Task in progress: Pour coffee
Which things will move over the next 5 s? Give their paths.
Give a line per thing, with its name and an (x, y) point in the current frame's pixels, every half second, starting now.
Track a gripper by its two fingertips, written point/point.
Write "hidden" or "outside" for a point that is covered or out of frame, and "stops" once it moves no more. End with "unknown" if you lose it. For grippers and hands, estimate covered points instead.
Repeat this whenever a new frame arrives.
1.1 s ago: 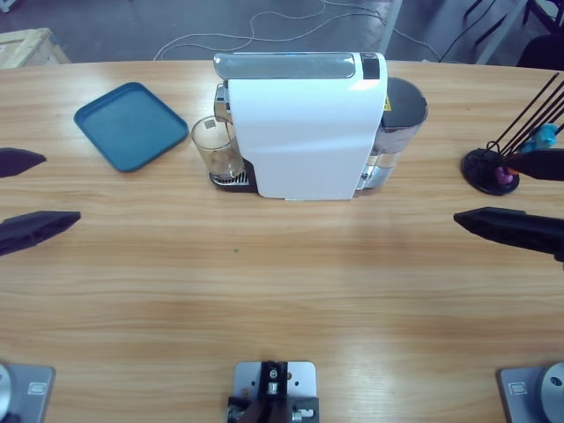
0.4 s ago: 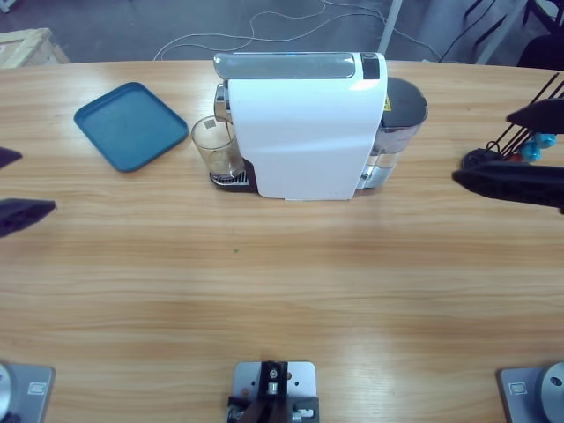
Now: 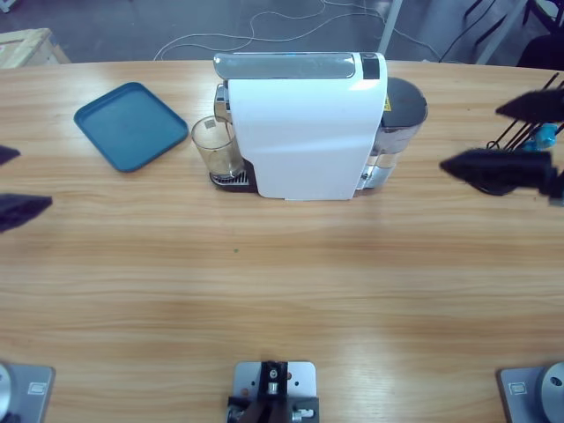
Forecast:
left gripper: (20, 153)/(53, 200) (22, 170)/(51, 214) (34, 185)/(60, 236) (34, 187)/(61, 238) (34, 187)/(61, 238) (30, 186)/(56, 238) (20, 182)/(45, 237) (19, 124)/(56, 174) (110, 86)/(139, 132) (174, 90)/(199, 136) (199, 103)/(222, 147)
right gripper: (495, 110)/(440, 164) (503, 100)/(445, 151) (514, 120)/(458, 169) (520, 99)/(460, 147) (522, 96)/(460, 144) (519, 111)/(459, 160) (518, 115)/(458, 164) (519, 107)/(459, 155) (515, 106)/(455, 153) (500, 122)/(443, 167) (498, 131)/(442, 175)

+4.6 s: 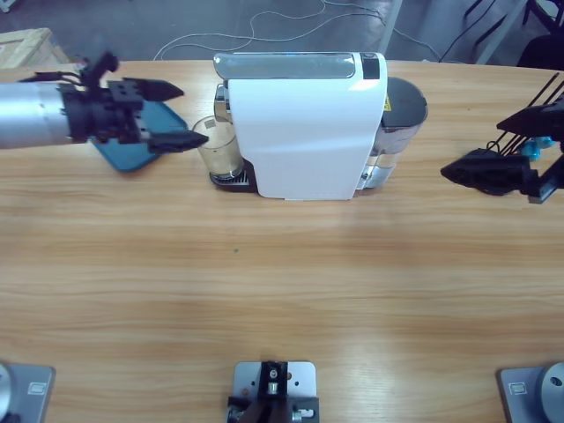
clear glass cup: (218, 148) (218, 148) (218, 149) (218, 152) (218, 154) (182, 132) (131, 103) (119, 117) (107, 117) stops
left gripper: (184, 93)/(209, 138) (203, 105)/(225, 149) (213, 115)/(235, 161) (215, 120)/(236, 161) (216, 123)/(234, 158) (173, 102)/(199, 130) (114, 78)/(148, 94) (101, 98)/(133, 106) (75, 95)/(117, 102) (12, 102)/(55, 106) (0, 176)/(25, 192)
right gripper: (496, 126)/(441, 171) (498, 132)/(443, 175) (498, 137)/(443, 179) (497, 138)/(443, 180) (496, 138)/(442, 181) (495, 139)/(440, 181) (498, 143)/(444, 185) (512, 149)/(457, 193) (516, 152)/(464, 197) (536, 171)/(485, 218) (554, 170)/(499, 216)

